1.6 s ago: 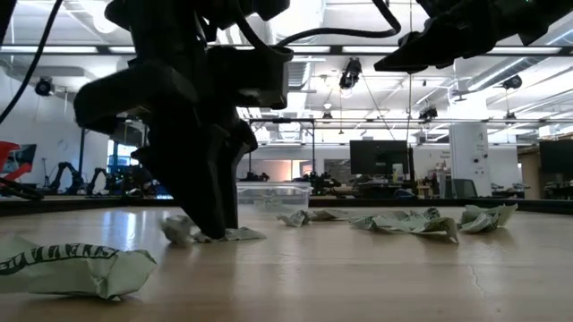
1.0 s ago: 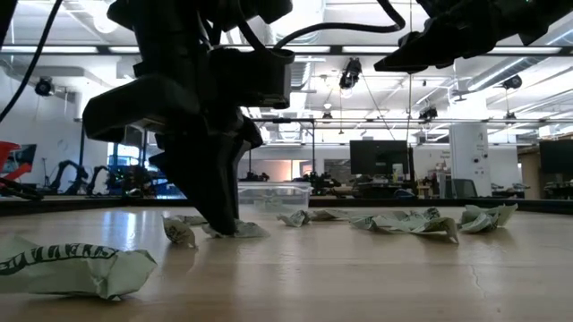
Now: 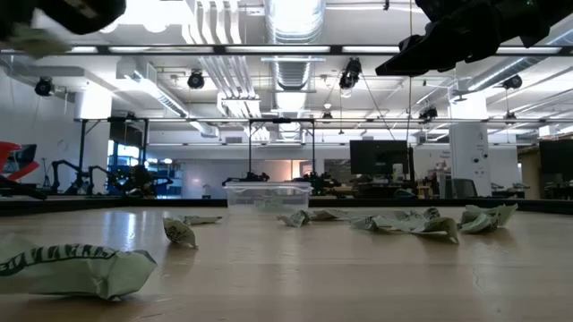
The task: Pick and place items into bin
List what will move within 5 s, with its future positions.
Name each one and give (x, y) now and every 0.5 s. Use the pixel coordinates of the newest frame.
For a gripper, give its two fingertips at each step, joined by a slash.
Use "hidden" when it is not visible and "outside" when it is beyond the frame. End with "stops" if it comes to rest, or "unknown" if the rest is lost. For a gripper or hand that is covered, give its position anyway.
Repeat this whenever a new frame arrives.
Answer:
crumpled paper bill: (179, 232) (179, 232) (179, 232) (179, 232) (179, 232) (175, 231) (172, 230) (171, 230) (171, 230) (168, 221) (154, 175)
robot's left gripper: (12, 39)/(11, 39) outside outside (171, 103)/(144, 99) (179, 156)/(154, 158) (192, 218)/(164, 228) (200, 221)/(171, 232) (207, 199)/(186, 203) (200, 226)/(179, 232) (198, 224)/(185, 227) (195, 219)/(195, 219)

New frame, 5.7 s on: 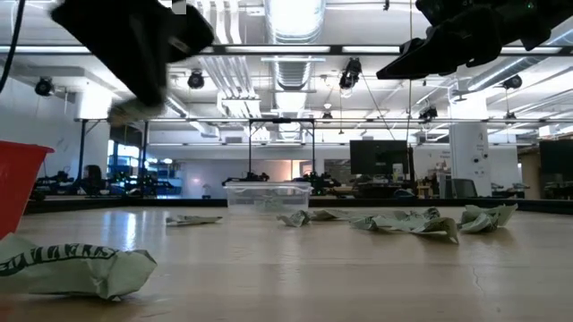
crumpled paper bill: (333, 215) (333, 215) (333, 215) (333, 215) (333, 215) (333, 215) (333, 215) (332, 214) (316, 186) (294, 150) (285, 159)
robot's left gripper: (158, 104)/(158, 104) outside outside outside (131, 38)/(121, 37) (158, 19)/(154, 22) (157, 21)/(153, 24) (156, 23)/(152, 26) (156, 23)/(153, 26) (160, 17)/(157, 21) (160, 17)/(158, 21)
robot's right gripper: (386, 74)/(378, 78) (386, 74)/(378, 78) (387, 76)/(378, 79) (406, 70)/(389, 78) (361, 134)/(347, 137) (329, 191)/(318, 190) (334, 208)/(324, 207) (336, 219)/(330, 217) (325, 200)/(325, 200) (293, 153)/(293, 153) (286, 164)/(286, 164)

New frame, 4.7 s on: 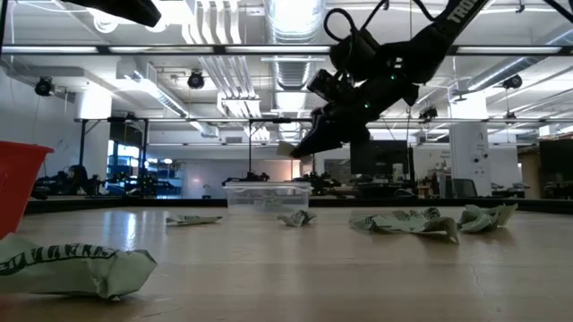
crumpled paper bill: (293, 152) (280, 163) (276, 204) stops
crumpled paper bill: (296, 218) (296, 218) (296, 218) (296, 218) (296, 218) (296, 218) (298, 216) (297, 206) (283, 170) (269, 182) (260, 203)
robot's right gripper: (292, 155)/(292, 155) (279, 166)/(279, 166) (280, 166)/(280, 165) (306, 166)/(295, 169) (308, 192)/(296, 192) (301, 208)/(288, 207) (307, 219)/(294, 218) (300, 215)/(298, 215) (287, 173)/(286, 173) (282, 167)/(282, 167) (283, 169)/(283, 168)

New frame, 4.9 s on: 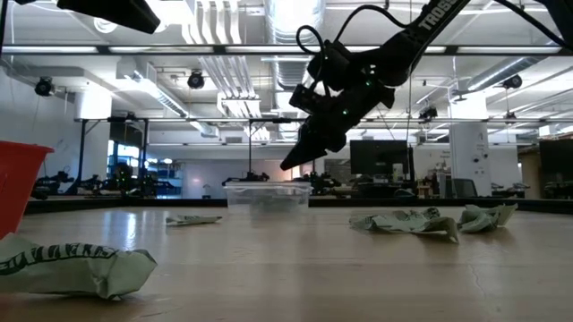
crumpled paper bill: (192, 220) (192, 220) (192, 220) (192, 220) (192, 220) (191, 219) (191, 218) (186, 206) (169, 176) (152, 146) (85, 72)
robot's left gripper: (159, 23)/(156, 27) (173, 37)/(173, 40) (200, 85)/(200, 85) (214, 158)/(214, 159) (207, 182)/(207, 181) (203, 187)/(209, 185) (191, 230)/(197, 232) (189, 231)/(192, 233) (186, 225)/(186, 225) (164, 162)/(164, 162) (98, 82)/(98, 82)
robot's right gripper: (282, 168)/(282, 167) (303, 147)/(301, 147) (354, 110)/(348, 114) (392, 75)/(385, 80) (399, 67)/(392, 73) stops

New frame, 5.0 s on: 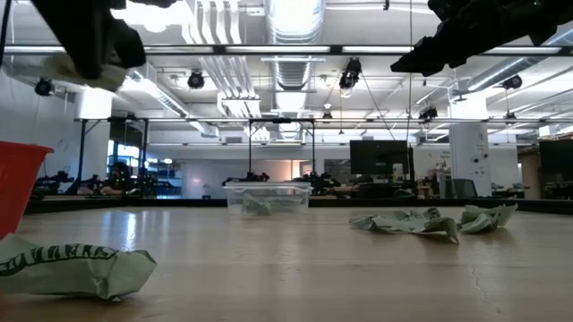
crumpled paper bill: (85, 72) (3, 54) hidden hidden hidden hidden hidden hidden hidden hidden hidden
crumpled paper bill: (424, 216) (424, 216) (424, 216) (424, 216) (424, 216) (424, 216) (423, 215) (423, 215) (422, 215) (374, 183) (327, 152)
robot's left gripper: (98, 82)/(98, 82) outside outside outside (134, 60)/(122, 59) (169, 41)/(164, 44) (170, 51)/(166, 56) stops
robot's right gripper: (399, 64)/(391, 70) (399, 65)/(391, 71) (399, 66)/(392, 73) (418, 66)/(402, 77) (429, 134)/(410, 145) (438, 172)/(419, 182) (440, 188)/(422, 195) (438, 212)/(421, 215) (434, 220)/(423, 221) (417, 210)/(416, 210) (322, 131)/(322, 131)

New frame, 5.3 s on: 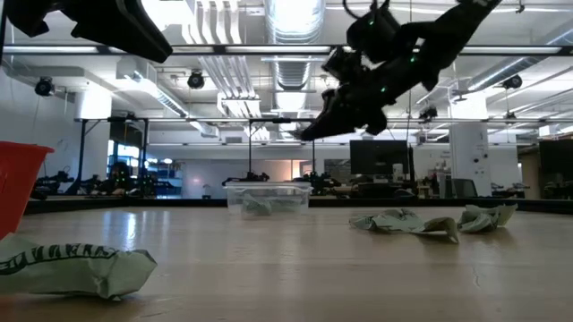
crumpled paper bill: (298, 133) (283, 159) (280, 192) (281, 207) stops
crumpled paper bill: (401, 219) (401, 219) (401, 219) (401, 219) (401, 219) (401, 219) (401, 219) (401, 219) (400, 221) (403, 221) (357, 134)
robot's right gripper: (303, 140)/(303, 139) (284, 175)/(284, 175) (284, 175)/(284, 174) (314, 143)/(309, 145) (381, 152)/(371, 155) (395, 172)/(381, 178) (403, 199)/(386, 204) (402, 203)/(388, 207) (398, 219)/(385, 222) (393, 219)/(392, 219) (348, 135)/(347, 135)

